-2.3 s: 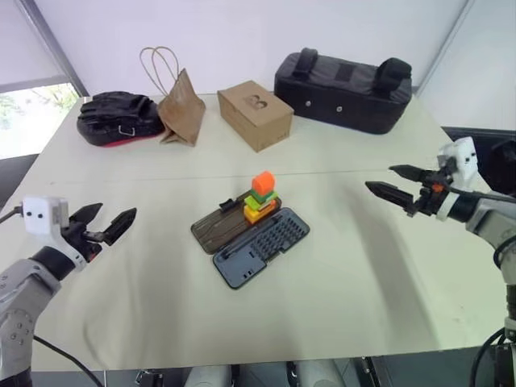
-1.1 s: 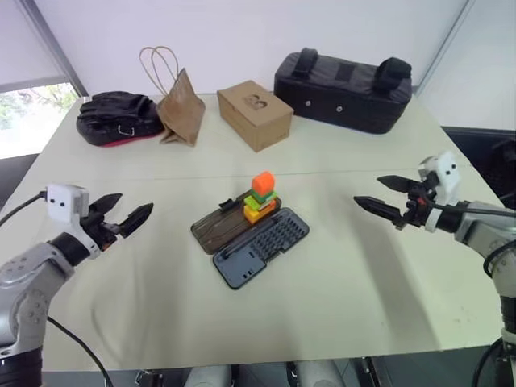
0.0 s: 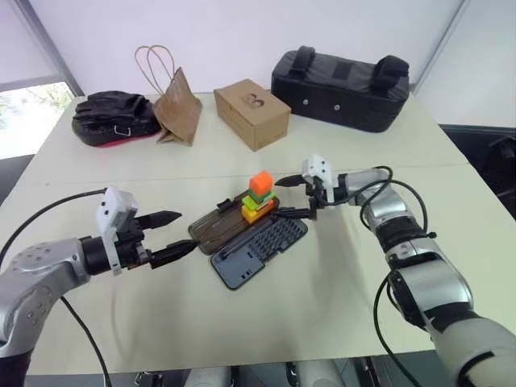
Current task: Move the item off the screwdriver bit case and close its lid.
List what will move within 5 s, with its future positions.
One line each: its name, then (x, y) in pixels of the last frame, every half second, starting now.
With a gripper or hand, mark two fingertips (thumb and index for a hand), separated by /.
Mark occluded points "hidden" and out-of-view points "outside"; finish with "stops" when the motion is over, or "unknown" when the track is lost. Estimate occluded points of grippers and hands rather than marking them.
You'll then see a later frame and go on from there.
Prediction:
colorful toy block tower: (261, 198) (256, 199) (256, 185) (353, 143) (397, 149) (415, 152) (414, 153) (414, 154) (414, 154) (414, 154) (424, 159)
screwdriver bit case with hinged lid: (250, 236) (250, 236) (250, 236) (247, 236) (246, 236) (250, 236) (250, 236) (251, 235) (251, 234) (247, 236) (257, 226)
left gripper: (182, 214)/(200, 242) (180, 212)/(202, 238) (181, 209)/(203, 234) (207, 197)/(226, 225) (214, 198)/(231, 225) (210, 201)/(229, 227) (199, 192)/(219, 214) (207, 194)/(223, 216) (220, 205)/(226, 217) (224, 205)/(225, 209) (240, 194)/(241, 197)
right gripper: (274, 184)/(271, 212) (262, 188)/(260, 210) (263, 180)/(262, 195) (359, 146)/(352, 156) (395, 148)/(387, 160) (434, 149)/(422, 163) (401, 158)/(384, 179) (356, 171)/(341, 202) (334, 181)/(321, 217) (337, 182)/(322, 217) (340, 185)/(323, 217)

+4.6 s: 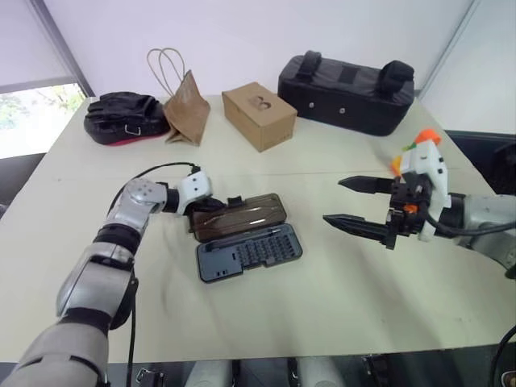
colorful toy block tower: (414, 154) (427, 160) (431, 161) (430, 160) (423, 157) (417, 155) (417, 155) (417, 155) (413, 154) (408, 153) (409, 153)
screwdriver bit case with hinged lid: (246, 237) (260, 223) (273, 237) (277, 242) (273, 239) (269, 237) (269, 237) (269, 237) (268, 237) stops
left gripper: (224, 204)/(226, 207) (244, 191)/(244, 194) (257, 199)/(258, 202) (255, 199)/(257, 206) (236, 189)/(243, 208) (217, 180)/(229, 210) (225, 235)/(230, 248) (233, 254)/(233, 258) (237, 261)/(237, 264) (238, 266)/(238, 269) (239, 266)/(239, 269)
right gripper: (338, 182)/(322, 217) (340, 185)/(323, 217) (340, 185)/(323, 216) (339, 184)/(323, 215) (337, 183)/(321, 213) (335, 181)/(320, 211) (327, 180)/(313, 210) (312, 184)/(300, 211) (300, 196)/(294, 210) (296, 202)/(295, 207) (295, 197)/(295, 200)

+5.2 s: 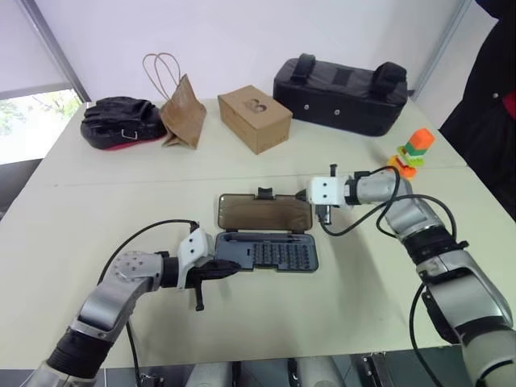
colorful toy block tower: (411, 153) (411, 153) (411, 153) (411, 153) (414, 154) (414, 154) (423, 156) stops
screwdriver bit case with hinged lid: (266, 232) (266, 231) (265, 231) (264, 231) (267, 231) (268, 233) (272, 249) (273, 249) (272, 250) stops
left gripper: (241, 265)/(241, 268) (227, 234)/(227, 237) (202, 183)/(203, 186) (228, 203)/(229, 206) (231, 200)/(231, 203) (246, 185)/(247, 188) (248, 241)/(248, 245) (263, 196)/(263, 199) (285, 218)/(285, 222) (284, 224)/(284, 227) (282, 225)/(282, 229)
right gripper: (295, 194)/(295, 197) (296, 192)/(296, 195) (296, 193)/(296, 195) (293, 191)/(293, 193) (293, 178)/(292, 213) (332, 143)/(316, 177) (320, 180)/(309, 206) (281, 257)/(280, 261) (273, 266)/(272, 269) (269, 271)/(268, 274) (275, 271)/(274, 274)
human hand: outside outside outside outside outside outside (478, 90)/(468, 98) (484, 121)/(477, 130) (502, 139)/(491, 143) (508, 146)/(498, 152) (500, 149)/(491, 158)

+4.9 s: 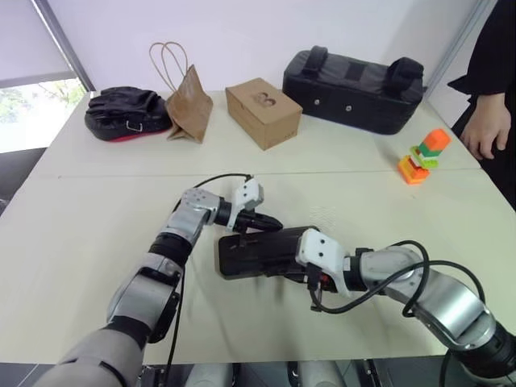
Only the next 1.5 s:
right gripper: (276, 268)/(275, 272) (270, 281)/(270, 285) (267, 277)/(267, 281) (268, 274)/(269, 279)
human hand: (501, 149)/(492, 158) (497, 148)/(489, 157) (487, 145)/(480, 154) (492, 148)/(484, 156)

